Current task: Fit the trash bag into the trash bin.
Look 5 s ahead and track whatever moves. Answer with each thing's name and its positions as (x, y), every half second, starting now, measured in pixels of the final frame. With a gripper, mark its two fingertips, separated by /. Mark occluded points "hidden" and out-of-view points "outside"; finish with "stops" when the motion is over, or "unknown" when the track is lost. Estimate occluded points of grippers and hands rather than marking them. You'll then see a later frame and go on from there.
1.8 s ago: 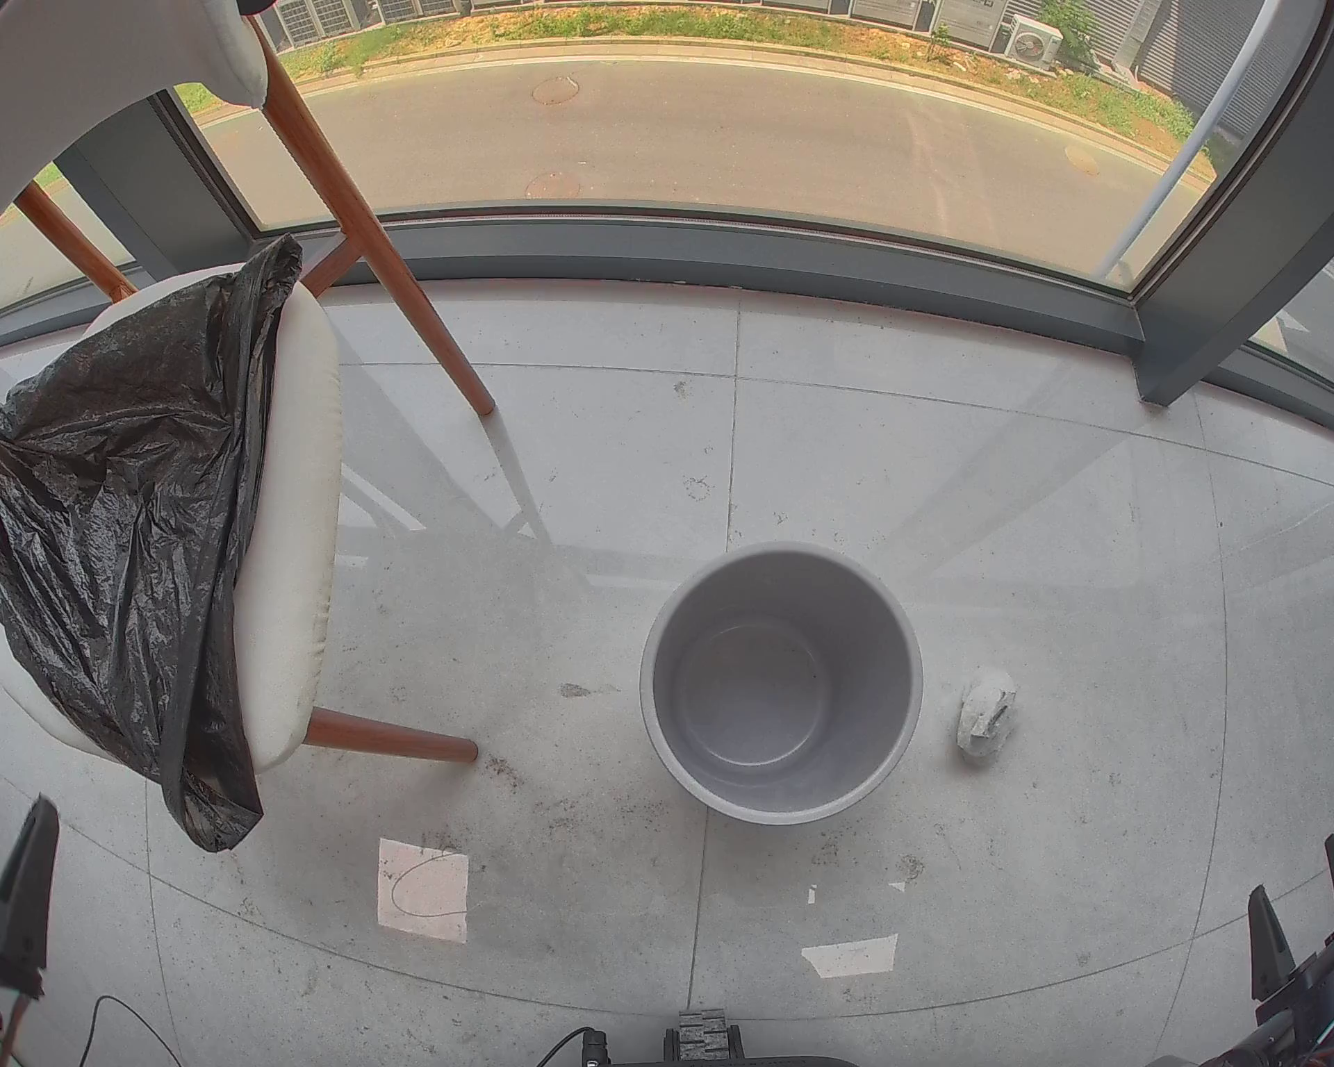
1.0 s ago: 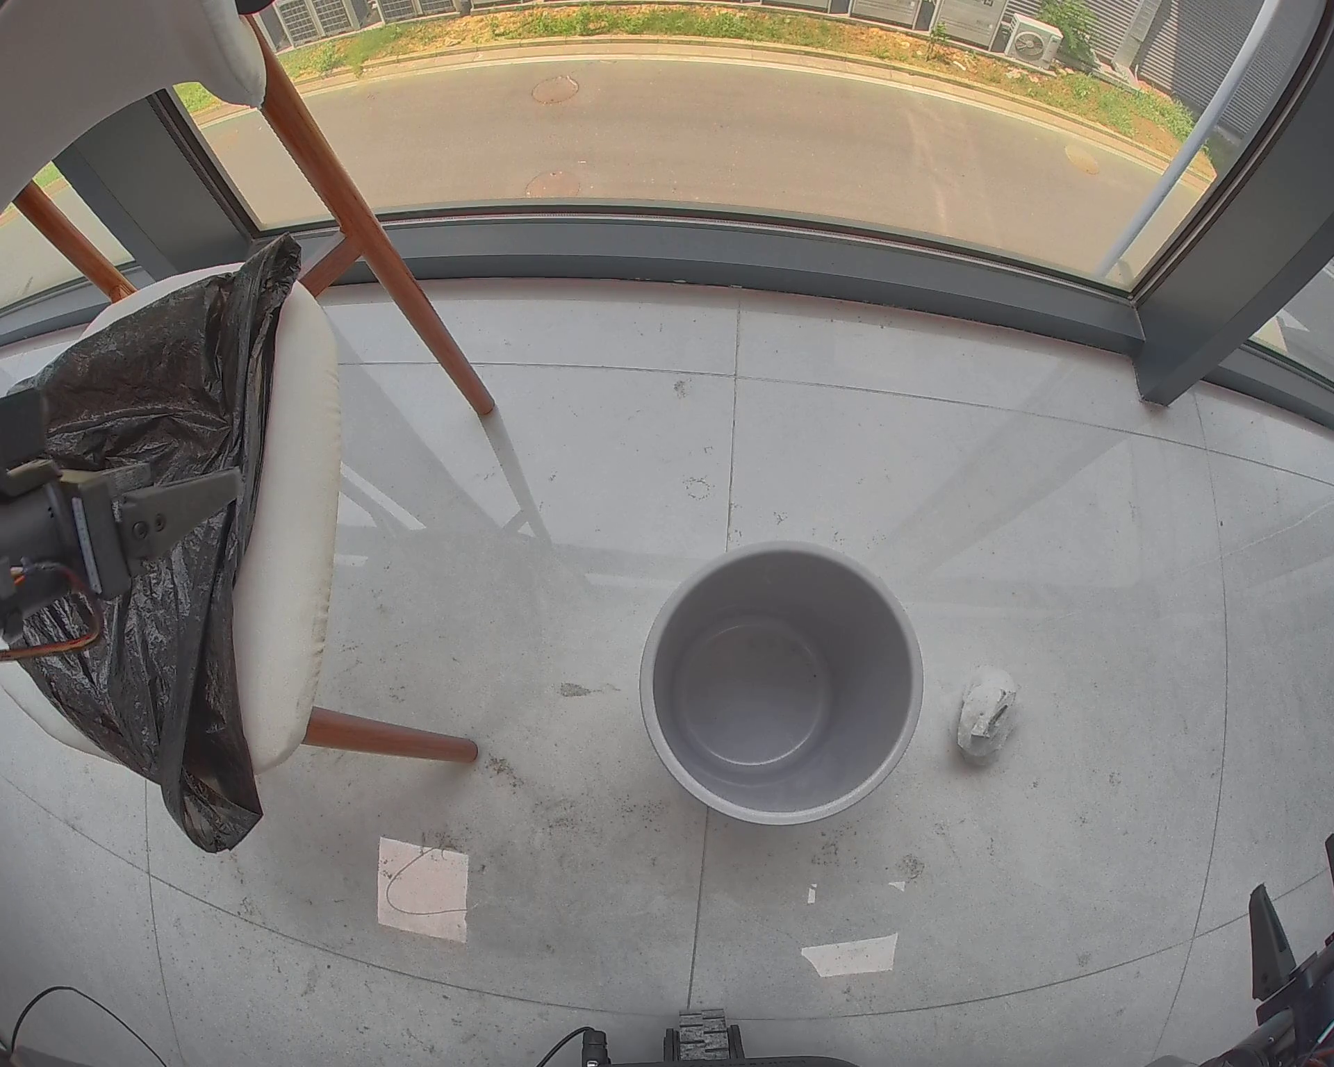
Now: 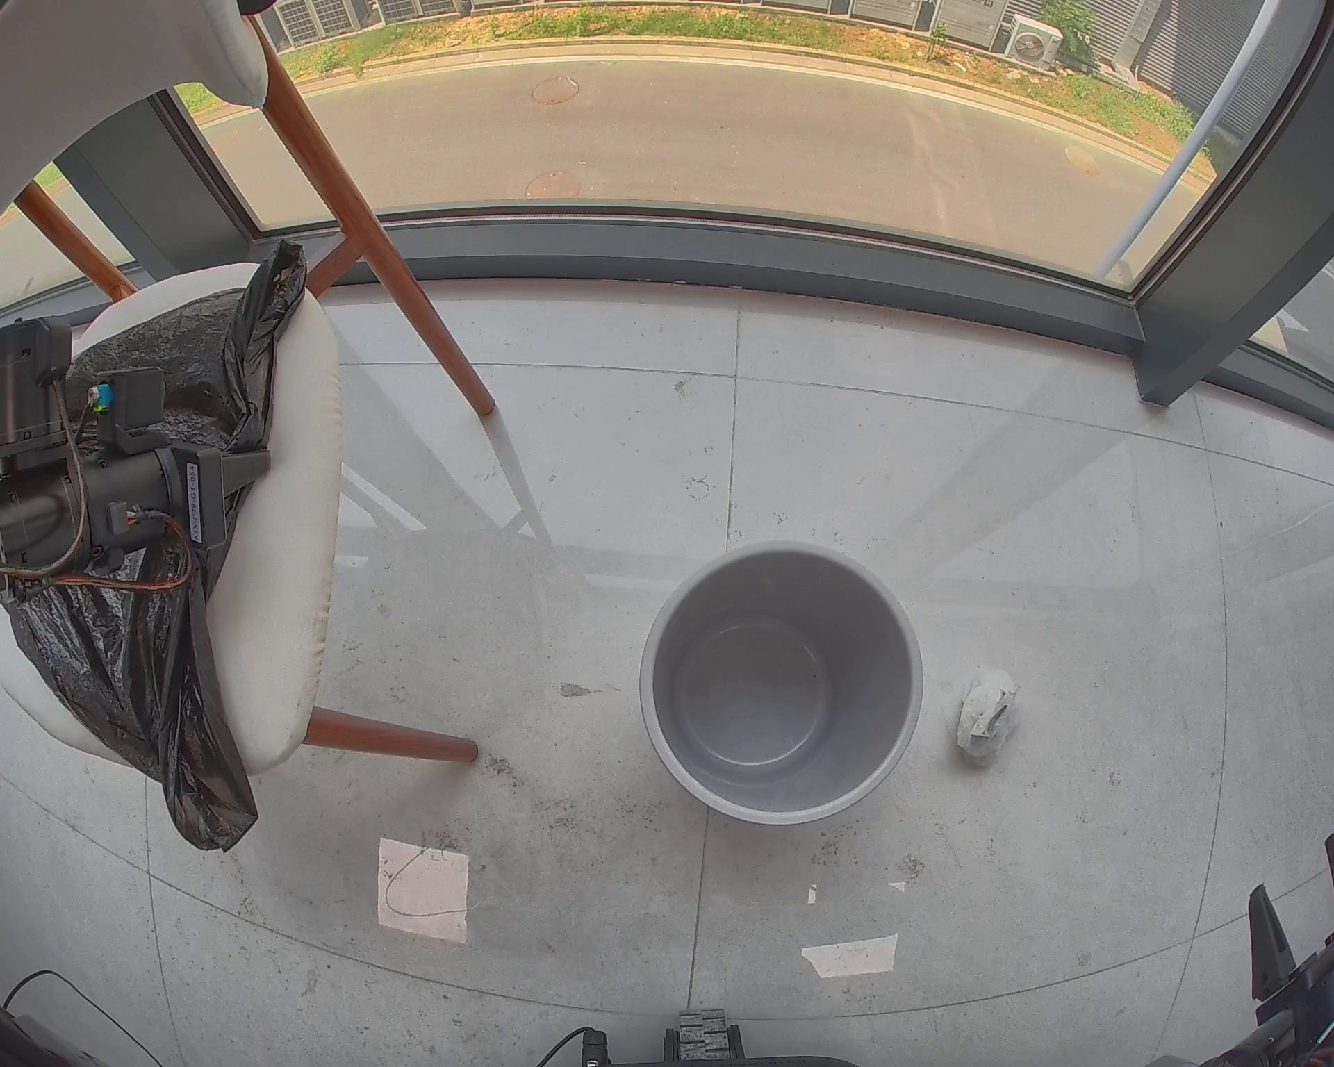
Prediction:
black trash bag: (146, 531) (132, 555) (117, 579) (100, 546) (183, 463) (346, 454) (621, 429) (817, 483) (900, 719) (846, 761) (792, 802)
robot's left gripper: (263, 474)/(271, 475) (196, 470)/(200, 465) (131, 459)/(129, 450) (47, 384)/(40, 375) (198, 341)/(195, 337) (433, 340)/(433, 333) (799, 283)/(807, 277) (1056, 386)/(1067, 382) (1086, 661)/(1098, 658) (947, 796)/(959, 795) (846, 901)/(858, 903)
robot's right gripper: (1258, 889)/(1328, 843) (1258, 889)/(1328, 843) (1258, 889)/(1327, 843) (1256, 890)/(1327, 843) (1256, 891)/(1326, 843) (1256, 891)/(1326, 843) (1258, 889)/(1325, 841) outside outside outside (1324, 625)/(1328, 636)

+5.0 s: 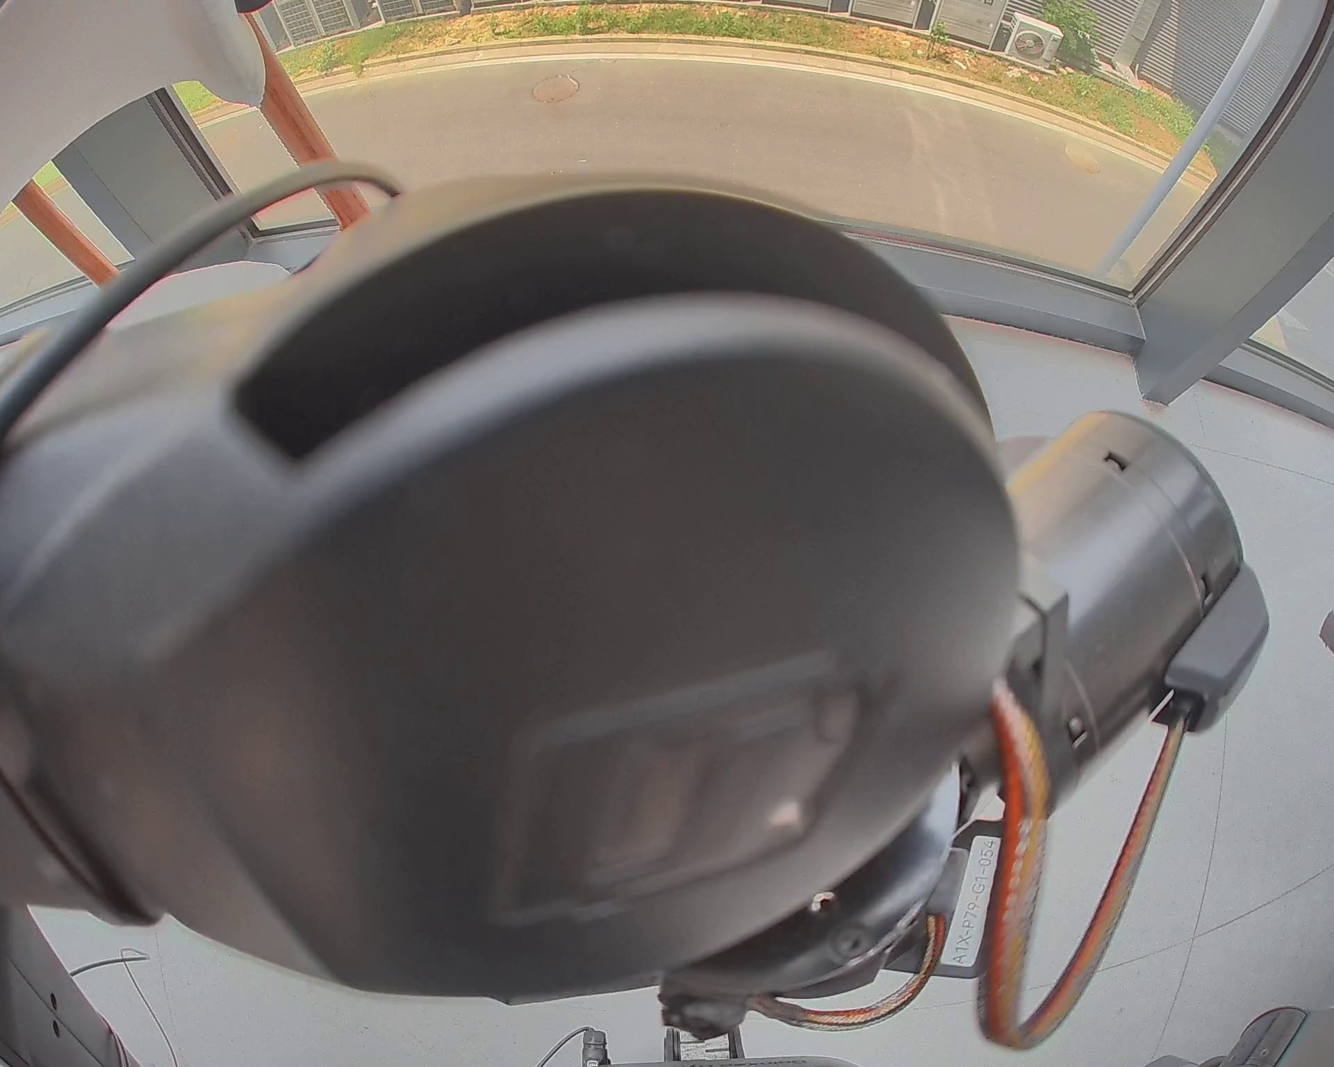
black trash bag: (792, 802) (747, 841) (713, 871) (717, 862) (738, 849) (760, 824) (763, 795) (755, 764) stops
robot's left gripper: (846, 901)/(858, 903) (801, 907)/(813, 910) (813, 863)/(821, 868) (835, 874)/(842, 880) (835, 869)/(837, 877) (776, 948)/(777, 955) (741, 862)/(742, 869) (720, 828)/(721, 835) (734, 824)/(735, 832) stops
robot's right gripper: (1324, 625)/(1328, 636) (1316, 647)/(1323, 652) (1286, 591)/(1307, 614) (1219, 517)/(1264, 578) (1118, 557)/(1169, 630) (1039, 668)/(1103, 721) (1046, 666)/(1109, 720) (1035, 742)/(1102, 770) (953, 639)/(1044, 685) (886, 640)/(992, 667) (882, 658)/(991, 670)

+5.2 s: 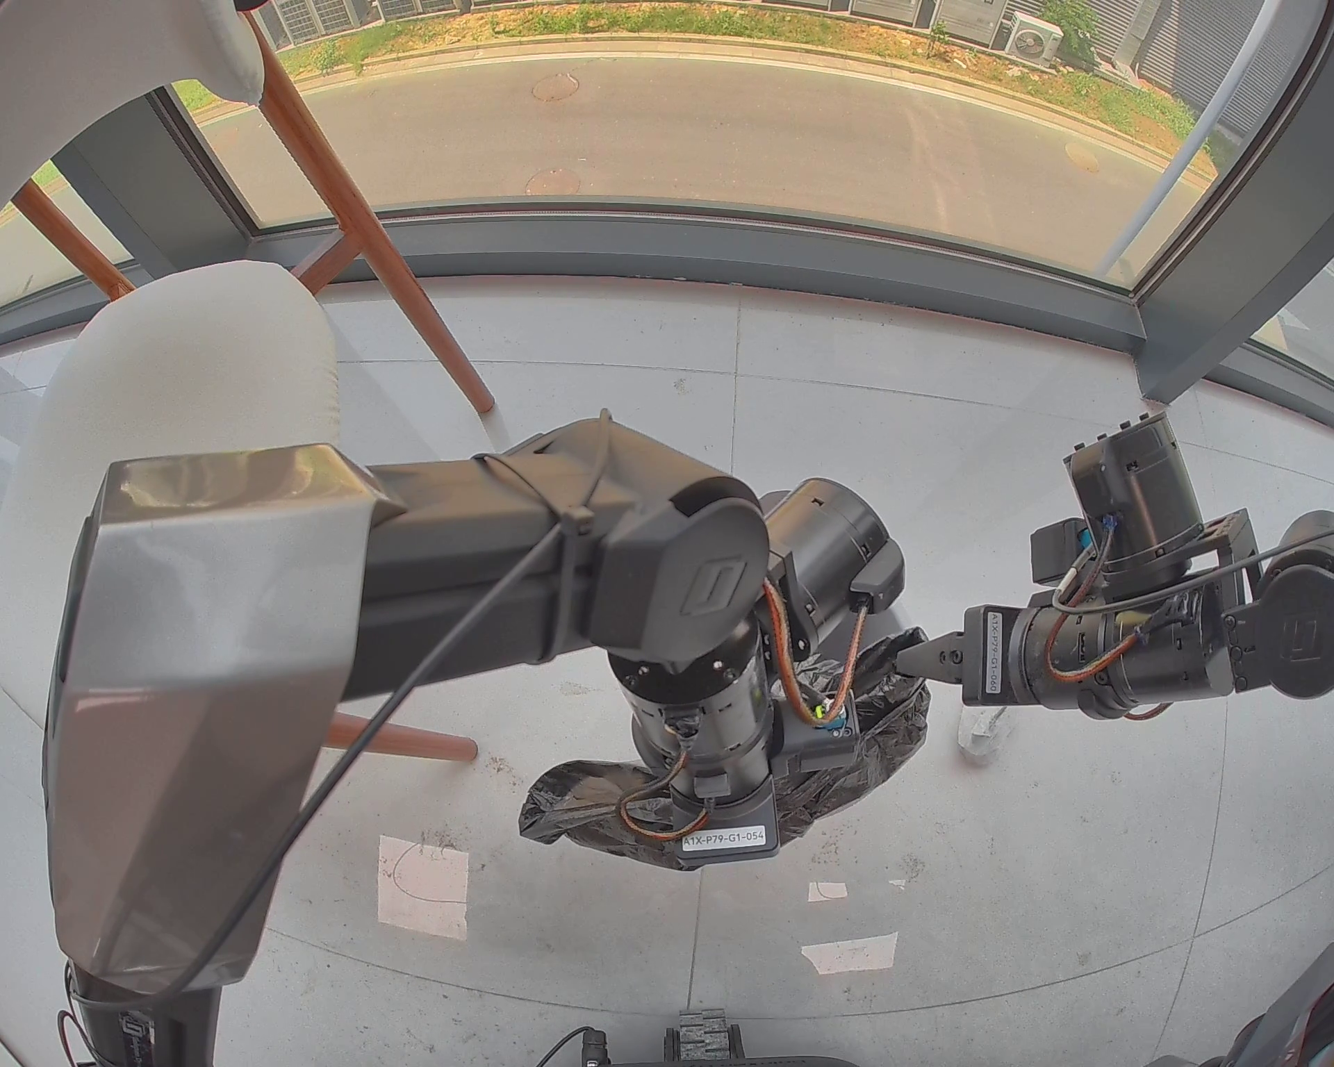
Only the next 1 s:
robot's right gripper: (903, 667)/(989, 671) (929, 695)/(933, 694) (860, 700)/(964, 688)

